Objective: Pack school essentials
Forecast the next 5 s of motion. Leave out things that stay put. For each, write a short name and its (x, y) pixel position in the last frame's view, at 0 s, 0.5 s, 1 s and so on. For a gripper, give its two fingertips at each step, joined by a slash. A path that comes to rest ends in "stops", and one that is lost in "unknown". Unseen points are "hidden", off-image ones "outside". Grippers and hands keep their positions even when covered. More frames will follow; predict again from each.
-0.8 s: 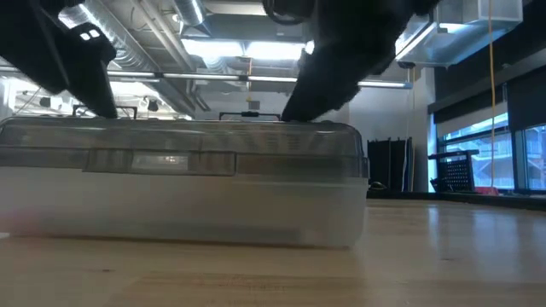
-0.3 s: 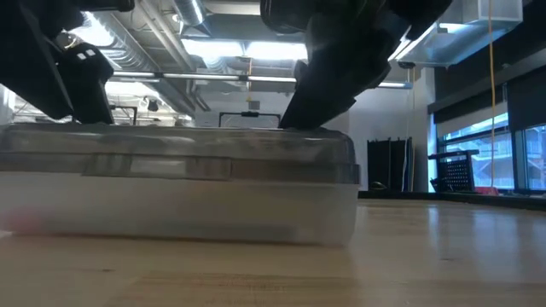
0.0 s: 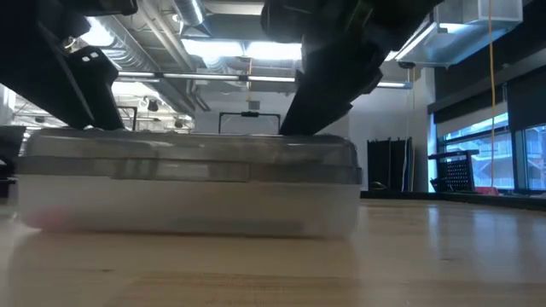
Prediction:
translucent plastic pencil box: (189, 182) (208, 182) (218, 182) (222, 182) stops
robot's left gripper: (121, 151)/(84, 146) (154, 152)/(135, 169) (162, 125)/(143, 138) (145, 63)/(111, 36) (155, 62)/(140, 36) (136, 92)/(133, 93) (118, 60)/(117, 58) (107, 9)/(106, 6) outside outside outside
robot's right gripper: (281, 151)/(281, 155) (272, 164)/(275, 165) (273, 147)/(275, 148) (296, 58)/(298, 62) (330, 20)/(332, 25) (370, 15)/(371, 19) (410, 43)/(412, 47) (412, 27)/(410, 35) (425, 16)/(420, 26) outside/(436, 5) outside/(443, 9)

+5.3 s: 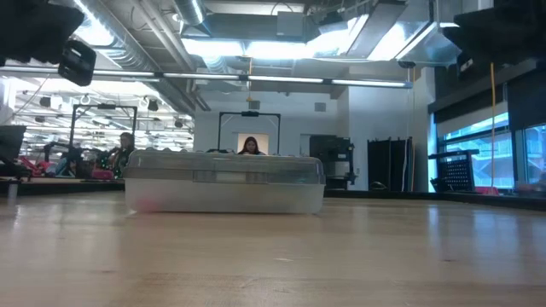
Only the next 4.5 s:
robot's right gripper: (453, 21)/(443, 31) (463, 51)/(451, 59) (488, 46)/(471, 54) (474, 73)/(460, 79) stops

